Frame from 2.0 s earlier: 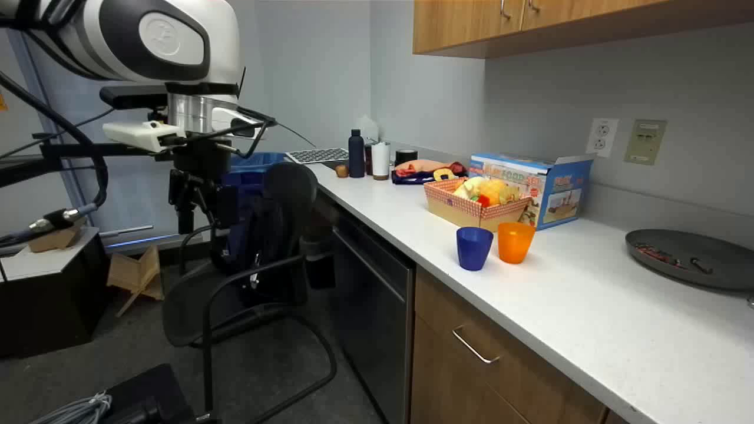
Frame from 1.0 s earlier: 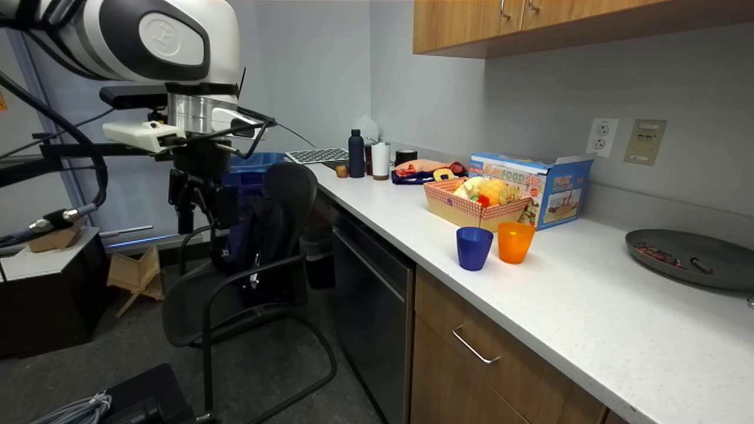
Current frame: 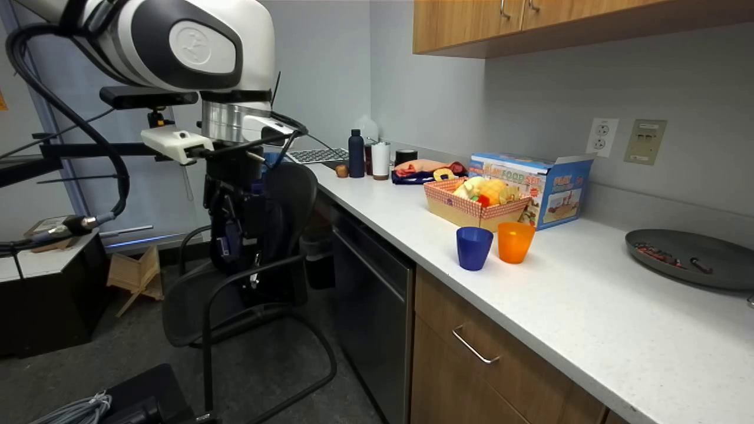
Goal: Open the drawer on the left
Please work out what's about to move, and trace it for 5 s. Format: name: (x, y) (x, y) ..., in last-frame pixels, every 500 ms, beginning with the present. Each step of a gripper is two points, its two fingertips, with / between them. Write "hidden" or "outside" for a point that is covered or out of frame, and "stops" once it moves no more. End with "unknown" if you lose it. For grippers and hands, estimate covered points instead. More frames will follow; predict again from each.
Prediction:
gripper: (246, 257)/(220, 239) (286, 257)/(264, 236) (345, 264)/(328, 238) (383, 284)/(374, 254) (409, 317)/(407, 279) (411, 318)/(409, 280) (408, 338)/(416, 299) (418, 361)/(436, 322) (437, 375)/(457, 336) (442, 360)/(462, 323) (457, 382)/(477, 343)

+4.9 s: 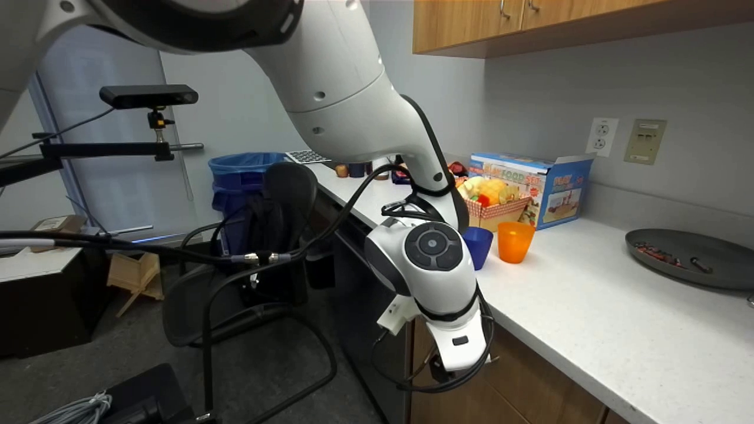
gripper: (451, 375)/(471, 337) (463, 402)/(484, 363) (458, 396)/(478, 357) (436, 405)/(460, 366) (429, 406)/(454, 368) (442, 395)/(462, 346) (434, 354)/(449, 302) (427, 343)/(442, 294) (432, 344)/(448, 300) (443, 354)/(459, 312) (456, 362)/(473, 320)

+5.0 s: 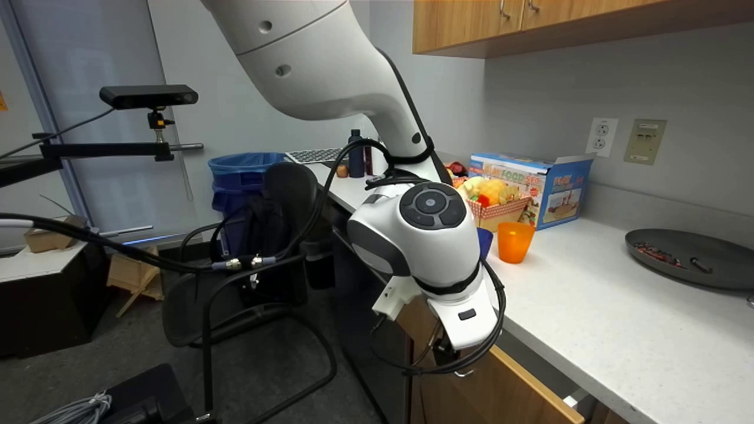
wooden drawer with metal handle: (477, 358) (475, 359) (461, 362) (437, 364) (426, 364) stops
gripper: (456, 362)/(473, 320) (452, 373)/(471, 333) (411, 392)/(436, 356) (333, 403)/(369, 374) (297, 409)/(342, 380) (299, 390)/(348, 357) (319, 330)/(363, 296) (329, 304)/(370, 267) stops

